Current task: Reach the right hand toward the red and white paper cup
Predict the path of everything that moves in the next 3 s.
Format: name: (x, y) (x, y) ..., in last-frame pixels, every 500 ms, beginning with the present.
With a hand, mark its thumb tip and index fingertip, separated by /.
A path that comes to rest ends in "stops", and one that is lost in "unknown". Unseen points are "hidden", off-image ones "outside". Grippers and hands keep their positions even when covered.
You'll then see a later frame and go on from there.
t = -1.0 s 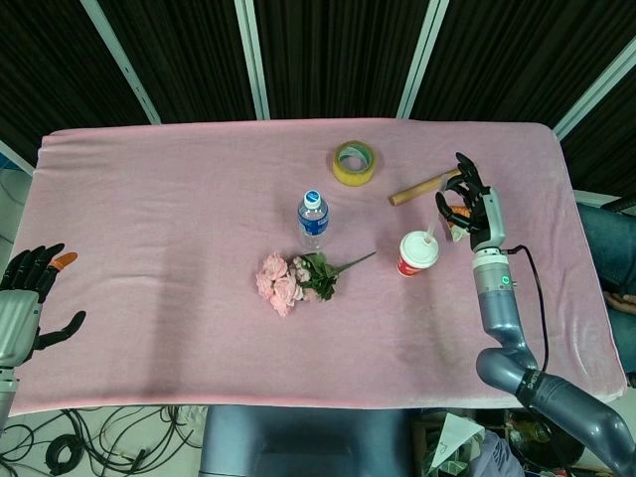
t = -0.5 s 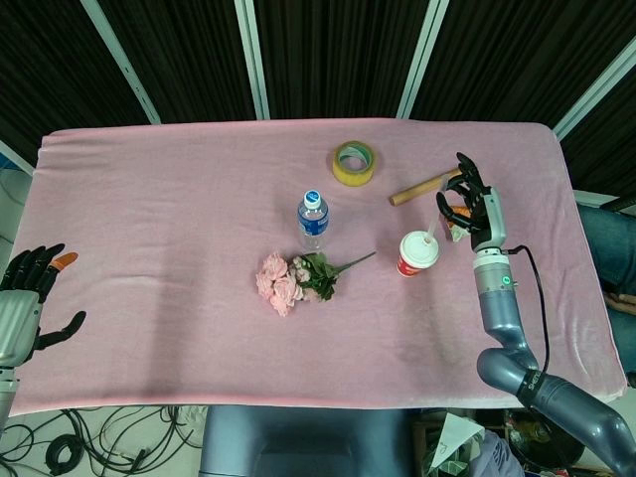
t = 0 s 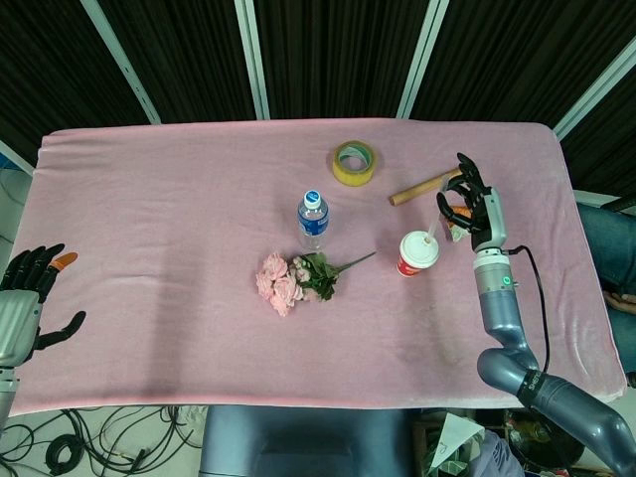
translucent drinking straw: (436, 210) (437, 213) (432, 222) (431, 231) (426, 242) stops
right robot hand: (439, 194)/(445, 188) (440, 197)/(445, 192) (435, 204)/(441, 198) (434, 213)/(440, 207) (429, 223)/(432, 213) (437, 225)/(441, 210) (483, 262)/(496, 212)

